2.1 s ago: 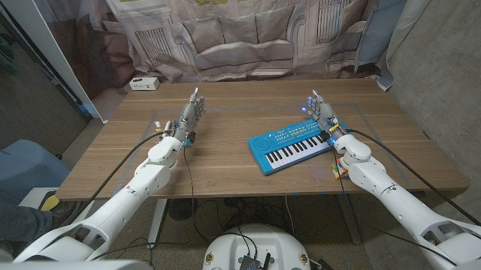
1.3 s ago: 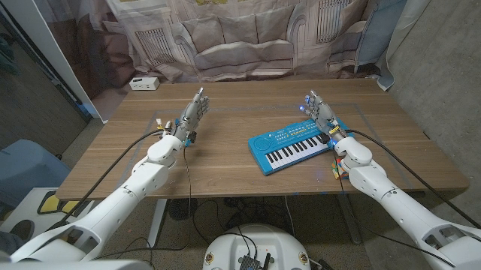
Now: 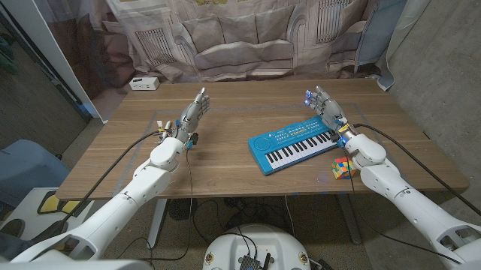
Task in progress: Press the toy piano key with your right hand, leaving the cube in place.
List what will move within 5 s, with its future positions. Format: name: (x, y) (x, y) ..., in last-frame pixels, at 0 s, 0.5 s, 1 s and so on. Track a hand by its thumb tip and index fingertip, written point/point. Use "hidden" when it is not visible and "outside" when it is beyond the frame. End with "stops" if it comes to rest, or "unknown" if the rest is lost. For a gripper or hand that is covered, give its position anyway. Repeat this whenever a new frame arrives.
left robot hand: (204, 89)/(208, 97) (206, 89)/(210, 97) (208, 88)/(212, 96) (209, 87)/(214, 95) (211, 87)/(215, 95) (211, 88)/(216, 95) (212, 88)/(216, 95) (214, 87)/(218, 95) (217, 86)/(221, 94) (219, 87)/(223, 94) (221, 87)/(224, 95)
right robot hand: (317, 87)/(307, 92) (319, 85)/(310, 89) (327, 87)/(318, 91) (334, 90)/(325, 92) (341, 92)/(333, 94) (346, 94)/(338, 96) (351, 96)/(343, 98) (357, 99)/(348, 101) (362, 103)/(354, 104) (359, 109)/(357, 106) (355, 112)/(357, 106)

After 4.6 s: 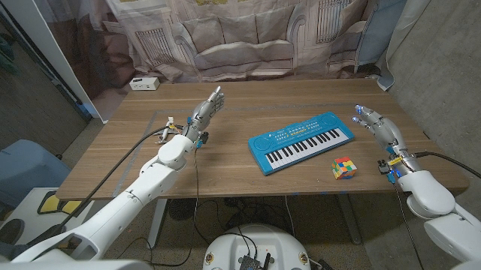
right robot hand: (358, 110)/(357, 106) (355, 113)/(357, 106) (351, 115)/(358, 106) (347, 119)/(356, 107) (343, 124)/(352, 110) (341, 125)/(349, 113) (339, 126)/(346, 115) (337, 127)/(345, 116) (335, 129)/(344, 119) (333, 131)/(342, 122) (331, 132)/(340, 126)

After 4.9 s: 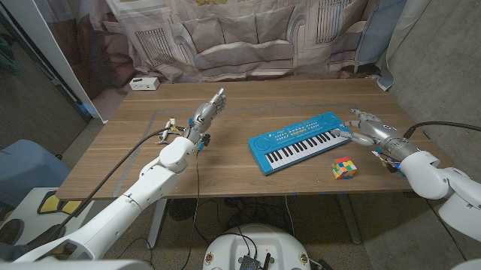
right robot hand: (331, 132)/(340, 125) (330, 134)/(339, 128) (329, 137)/(338, 132) (328, 139)/(337, 135) (327, 140)/(336, 137) (326, 142)/(335, 139) stops

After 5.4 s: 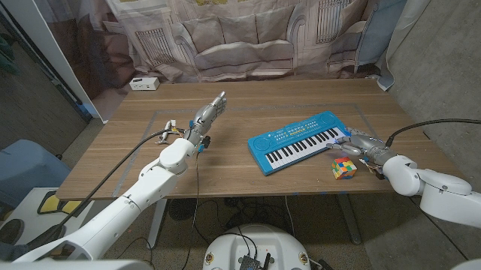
right robot hand: (327, 146)/(335, 141) (328, 146)/(336, 143) (328, 146)/(337, 142) (329, 145)/(338, 142) (329, 145)/(339, 140) (330, 144)/(340, 134) (330, 144)/(342, 128) (330, 142)/(343, 122) (329, 139)/(344, 119) (326, 134)/(342, 115) (323, 129)/(338, 111)

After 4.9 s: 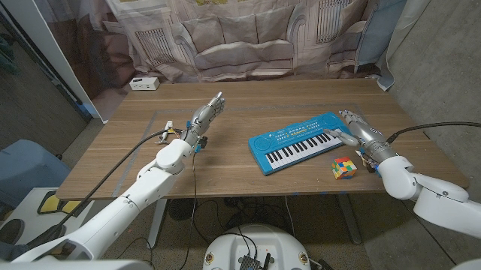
left robot hand: (221, 92)/(224, 99) (221, 92)/(225, 98) (220, 92)/(225, 97) (221, 92)/(226, 98) (224, 92)/(229, 98) (226, 90)/(231, 96) (228, 88)/(232, 94) stops
right robot hand: (323, 130)/(339, 113) (320, 121)/(336, 105) (316, 116)/(331, 100) (312, 110)/(323, 97) (307, 103)/(316, 93) (306, 98)/(311, 92) (304, 93)/(307, 90) (307, 89)/(304, 89) (309, 85)/(302, 89) (313, 85)/(302, 90) (314, 86)/(302, 93)

